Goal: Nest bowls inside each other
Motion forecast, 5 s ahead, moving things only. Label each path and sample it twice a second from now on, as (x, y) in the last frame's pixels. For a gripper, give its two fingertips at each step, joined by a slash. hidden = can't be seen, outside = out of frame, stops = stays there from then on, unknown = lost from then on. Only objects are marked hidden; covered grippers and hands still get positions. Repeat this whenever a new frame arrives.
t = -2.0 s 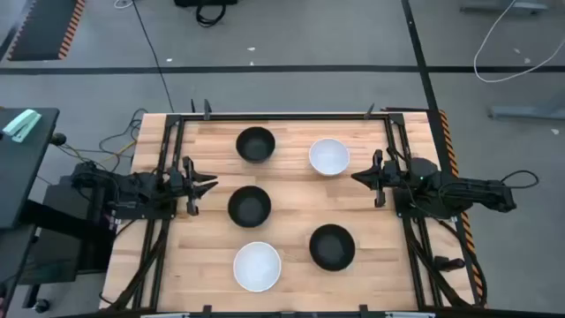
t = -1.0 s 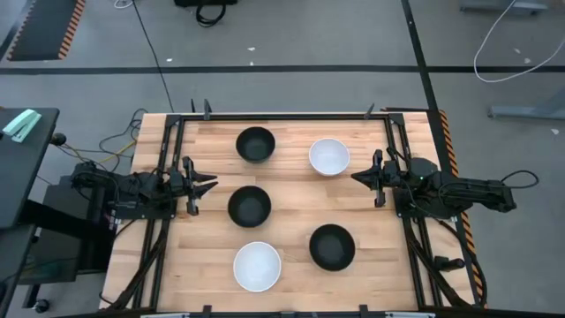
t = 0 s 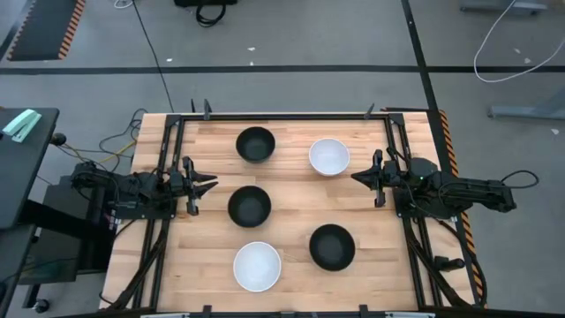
robot's left gripper: (217, 178)/(218, 182) (217, 178)/(218, 182) (217, 178)/(218, 182) (217, 177)/(218, 182) (217, 177)/(218, 182) (217, 177)/(218, 182) (213, 168)/(214, 171) (205, 153)/(205, 154) (194, 141)/(196, 143) (202, 150)/(205, 152) (208, 151)/(211, 153)
robot's right gripper: (351, 176)/(351, 175) (351, 176)/(351, 175) (351, 176)/(351, 175) (351, 176)/(351, 175) (351, 176)/(351, 175) (351, 175)/(351, 175) (357, 160)/(357, 159) (355, 159)/(356, 158) (351, 146)/(356, 144) (342, 146)/(347, 144) (340, 154)/(345, 151)

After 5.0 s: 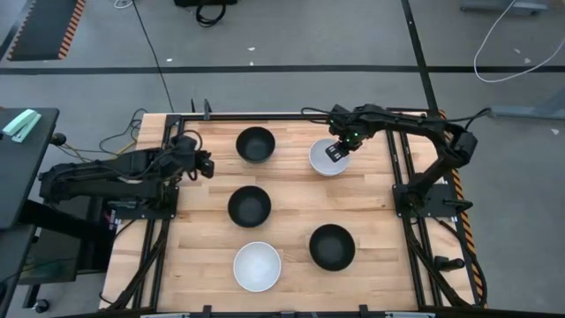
white bowl: (328, 156) (330, 156) (330, 157) (329, 158) (332, 169) (334, 188) (326, 195) (319, 202) (315, 201) (315, 190) (317, 191)
black bowl: (332, 247) (332, 247) (332, 247) (332, 247) (332, 247) (330, 242) (324, 229) (319, 216) (315, 202) (315, 191) (317, 192)
robot's left gripper: (208, 151)/(211, 153) (209, 148)/(213, 150) (209, 147)/(213, 149) (210, 147)/(213, 148) (211, 146)/(214, 147) (211, 145)/(212, 146) (210, 144)/(212, 145) (211, 145)/(212, 145) (211, 145)/(212, 145) (214, 146)/(215, 147) (229, 146)/(230, 147)
robot's right gripper: (340, 154)/(345, 151) (346, 147)/(351, 144) (342, 157)/(347, 153) (339, 156)/(340, 155) (345, 153)/(345, 153) (351, 205)/(351, 205) (346, 237)/(346, 237) (330, 221)/(330, 221) (327, 184)/(327, 184) (321, 181)/(323, 179) (326, 185)/(329, 182)

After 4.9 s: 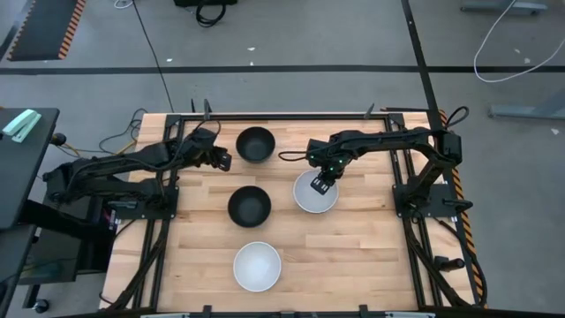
black bowl: (255, 145) (255, 145) (255, 145) (255, 145) (255, 145) (255, 145) (256, 146) (259, 149) (259, 161) (257, 172) (252, 173)
robot's left gripper: (227, 149)/(228, 150) (226, 141)/(230, 143) (234, 128)/(238, 131) (237, 134)/(240, 136) (235, 137)/(240, 140) (238, 142)/(243, 144) (244, 142)/(244, 142) (251, 136)/(251, 136) (247, 153)/(247, 153) (248, 161)/(248, 161) (241, 164)/(241, 164)
robot's right gripper: (325, 185)/(328, 181) (329, 187)/(332, 183) (330, 181)/(333, 177) (330, 168)/(334, 163) (326, 166)/(329, 160) (322, 165)/(326, 160) (321, 177)/(323, 173) (330, 189)/(330, 188) (330, 194)/(330, 194) (324, 188)/(324, 188) (318, 187)/(318, 187)

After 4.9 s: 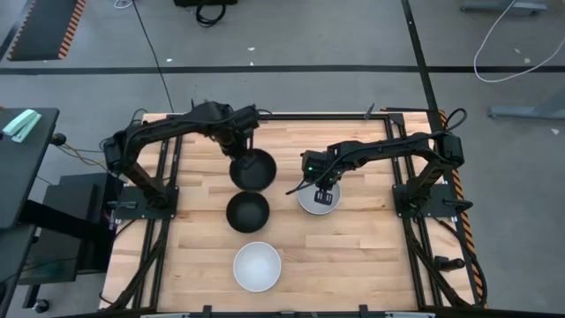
black bowl: (252, 170) (251, 187) (251, 199) (255, 208) (264, 201) (274, 183) stops
black bowl: (247, 212) (247, 212) (247, 212) (254, 213) (264, 203) (274, 186) stops
robot's left gripper: (241, 159)/(241, 159) (236, 177)/(237, 177) (237, 185)/(237, 185) (236, 199)/(236, 199) (251, 191)/(251, 191) (259, 177)/(261, 177) (259, 178)/(262, 179) (247, 175)/(251, 177) (239, 221)/(242, 223) (240, 253)/(244, 254) (237, 250)/(241, 252)
robot's right gripper: (318, 187)/(318, 187) (318, 190)/(318, 190) (322, 175)/(322, 175) (329, 172)/(329, 172) (329, 171)/(329, 171) (329, 168)/(329, 168) (329, 168)/(329, 168) (329, 173)/(329, 173) stops

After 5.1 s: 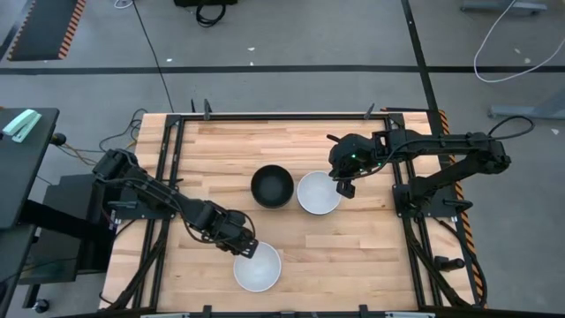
white bowl: (257, 267) (257, 267) (258, 261) (265, 241) (269, 200) (270, 182) (272, 181) stops
robot's left gripper: (238, 250)/(241, 252) (240, 253)/(244, 255) (243, 252)/(244, 253) (251, 235)/(251, 235) (254, 186)/(254, 186) (255, 167)/(255, 167) (264, 176)/(264, 176) (264, 175)/(264, 175) (262, 173)/(266, 176) (260, 163)/(267, 167) (256, 149)/(262, 152)
robot's right gripper: (330, 176)/(330, 176) (330, 176)/(330, 176) (330, 176)/(330, 176) (330, 176)/(330, 176) (330, 176)/(330, 176) (329, 177)/(329, 177) (328, 176)/(328, 176) (328, 176)/(328, 176) (328, 176)/(328, 176) (328, 176)/(328, 176) (311, 180)/(311, 180)

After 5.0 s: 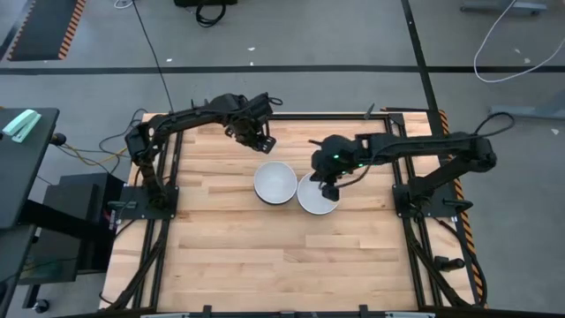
robot's left gripper: (256, 149)/(262, 152) (256, 163)/(261, 166) (253, 177)/(257, 180) (252, 180)/(256, 182) (254, 181)/(257, 183) (255, 167)/(258, 169) (247, 145)/(250, 146) (245, 140)/(247, 141) stops
robot's right gripper: (311, 180)/(311, 180) (306, 169)/(306, 169) (306, 172)/(306, 172) (305, 177)/(305, 177) (304, 180)/(304, 180) (315, 181)/(315, 180) (335, 174)/(335, 173) (334, 182)/(335, 179) (333, 185)/(334, 182) (335, 178)/(336, 175) (333, 183)/(334, 179)

